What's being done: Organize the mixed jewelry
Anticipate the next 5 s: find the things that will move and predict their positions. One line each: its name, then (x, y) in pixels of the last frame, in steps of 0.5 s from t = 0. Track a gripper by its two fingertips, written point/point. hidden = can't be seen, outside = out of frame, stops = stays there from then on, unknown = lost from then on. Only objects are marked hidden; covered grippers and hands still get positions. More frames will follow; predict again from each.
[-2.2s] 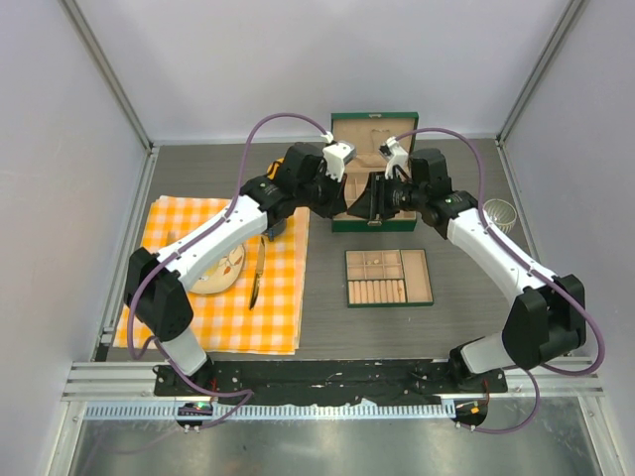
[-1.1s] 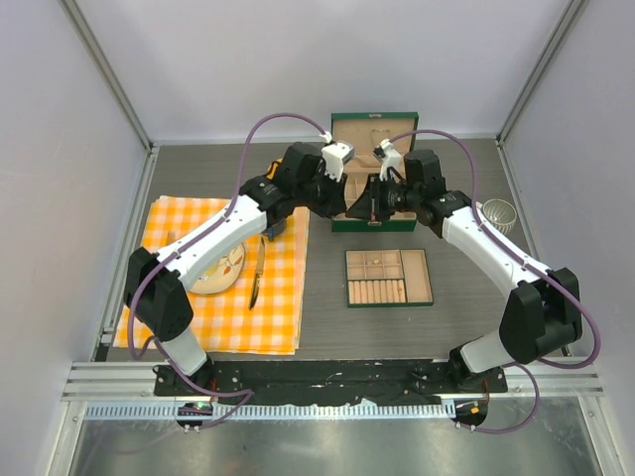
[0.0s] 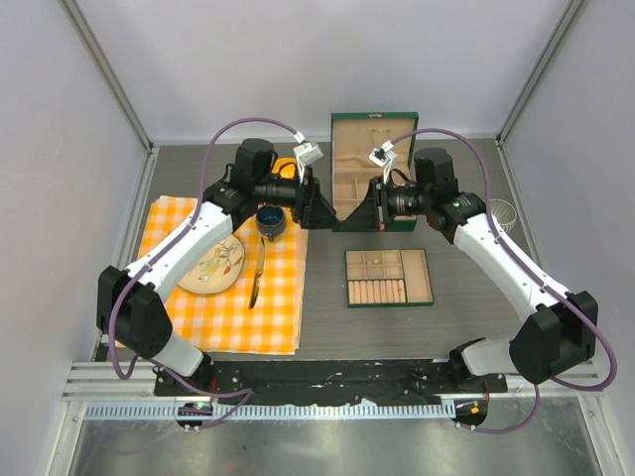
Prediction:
small gold ring: (339, 225) (340, 222) (339, 222) (339, 221) (340, 224) (346, 239) (351, 252) (356, 268) (362, 284) stops
robot's left gripper: (336, 214)/(342, 224) (340, 215)/(343, 221) (339, 217)/(341, 221) (340, 218)/(340, 218) (333, 211)/(333, 211) (341, 236)/(341, 236) (346, 252)/(347, 252) (359, 281)/(360, 281) (360, 287)/(361, 287) (359, 285)/(360, 285) (355, 284)/(356, 285)
robot's right gripper: (343, 225)/(343, 224) (342, 223)/(342, 223) (342, 223)/(342, 223) (342, 222)/(342, 222) (353, 207)/(361, 204) (404, 175)/(421, 174) (421, 190)/(440, 190) (422, 197)/(441, 197) (422, 200)/(441, 200) stops

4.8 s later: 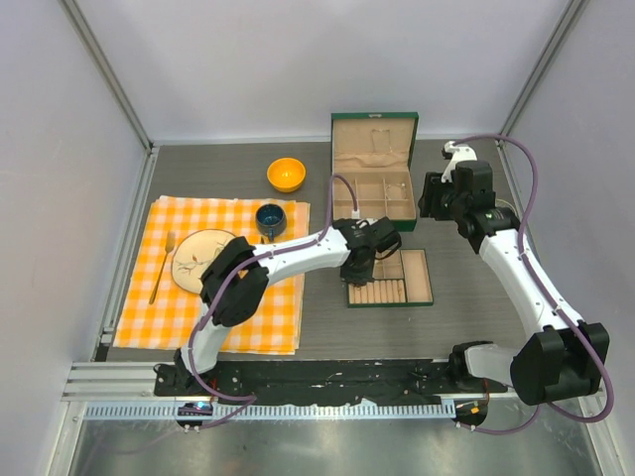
green jewelry tray with beige compartments: (389, 278) (389, 278) (389, 278) (389, 278) (389, 278) (381, 281) (373, 277) (369, 272) (366, 272) stops
robot's left gripper: (357, 284)/(358, 284) (356, 287)/(357, 287) (356, 278)/(356, 278) (343, 275)/(343, 275) (337, 271)/(338, 271) (332, 273)/(333, 273) (331, 273)/(331, 273) (327, 272)/(328, 272) (325, 270)/(326, 270) (322, 273)/(323, 274) (323, 275)/(323, 275)
robot's right gripper: (420, 203)/(438, 203) (423, 210)/(440, 209) (424, 251)/(439, 248) (423, 268)/(436, 264) (420, 268)/(429, 265) (410, 266)/(416, 265) (405, 262)/(407, 262) (400, 256)/(402, 256) stops

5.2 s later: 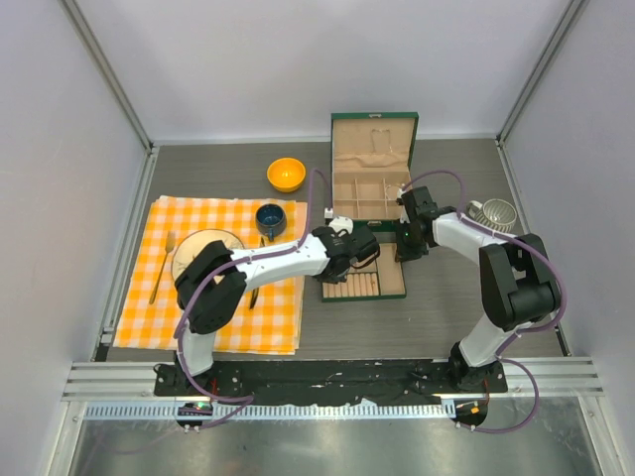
robot's left gripper: (323, 276)/(324, 276) (324, 280)/(325, 280) (326, 285)/(326, 285) (326, 287)/(330, 288) (328, 287)/(334, 288) (327, 285)/(333, 286) (326, 283)/(331, 284) stops

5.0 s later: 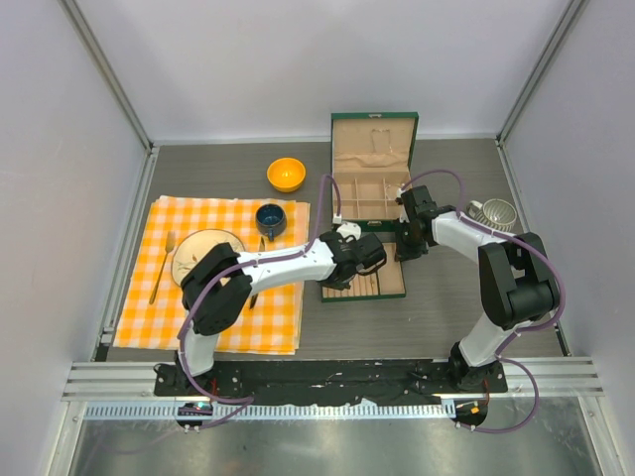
robot's left gripper: (325, 281)/(330, 282) (327, 282)/(330, 283) (325, 282)/(328, 282) (326, 282)/(328, 282) (328, 282)/(330, 282) (329, 282)/(330, 283) (328, 282)/(330, 282) (326, 273)/(329, 274) (325, 258)/(327, 259) (316, 231)/(319, 232) (291, 212)/(313, 217)
robot's right gripper: (397, 259)/(398, 259) (397, 259)/(398, 259) (397, 259)/(398, 259) (396, 259)/(398, 259) (396, 259)/(398, 259) (396, 259)/(398, 259) (396, 259)/(398, 259) (396, 257)/(399, 257) (394, 247)/(402, 247) (396, 245)/(405, 244) (394, 261)/(405, 255)

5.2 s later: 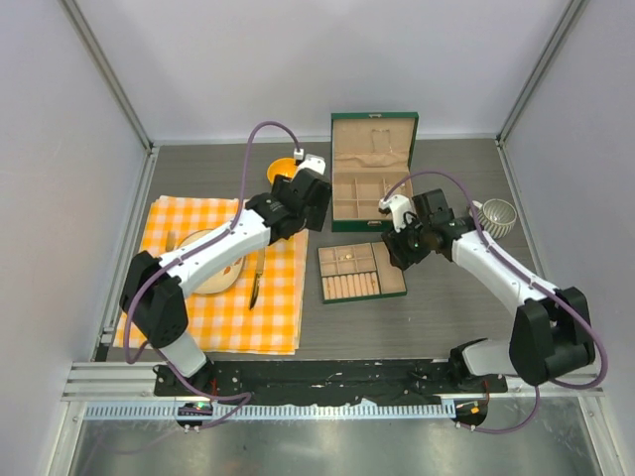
green jewelry tray with beige compartments: (362, 272) (362, 272) (362, 272) (362, 272) (363, 272) (371, 276) (378, 280) (380, 275) (376, 259) (369, 230) (372, 197)
small gold ring: (328, 284) (328, 284) (328, 284) (328, 284) (329, 283) (335, 280) (341, 279) (343, 277) (339, 265) (333, 238) (337, 206)
robot's left gripper: (282, 208)/(313, 215) (256, 195)/(291, 202) (234, 196)/(270, 200) (232, 197)/(267, 200) (230, 198)/(265, 200) (229, 199)/(264, 200) (226, 199)/(262, 200) (225, 202)/(261, 203) (224, 202)/(259, 203) (227, 201)/(261, 206) (233, 204)/(266, 209)
robot's right gripper: (391, 263)/(404, 252) (382, 292)/(392, 268) (383, 310)/(389, 284) (387, 308)/(391, 288) (386, 297)/(387, 290) (385, 298)/(386, 294) (395, 310)/(395, 309) (401, 308)/(401, 308) (399, 292)/(399, 291) (392, 260)/(392, 259) (394, 224)/(394, 223)

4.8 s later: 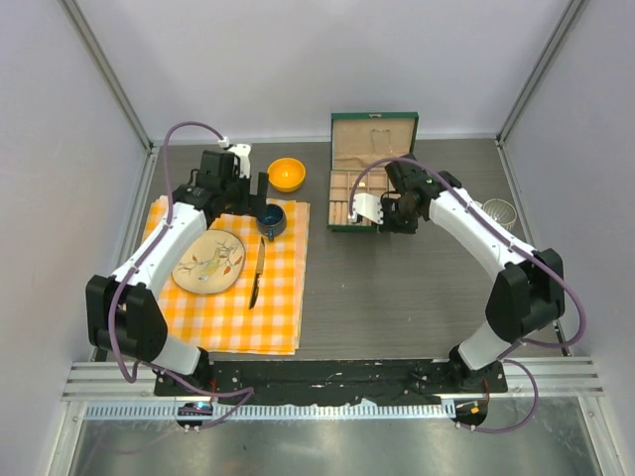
robot's right gripper: (394, 230)/(394, 229) (399, 216)/(398, 215) (400, 217)/(400, 216) (398, 212)/(398, 211) (397, 213)/(397, 212) (396, 211)/(396, 211) (396, 215)/(396, 214) stops

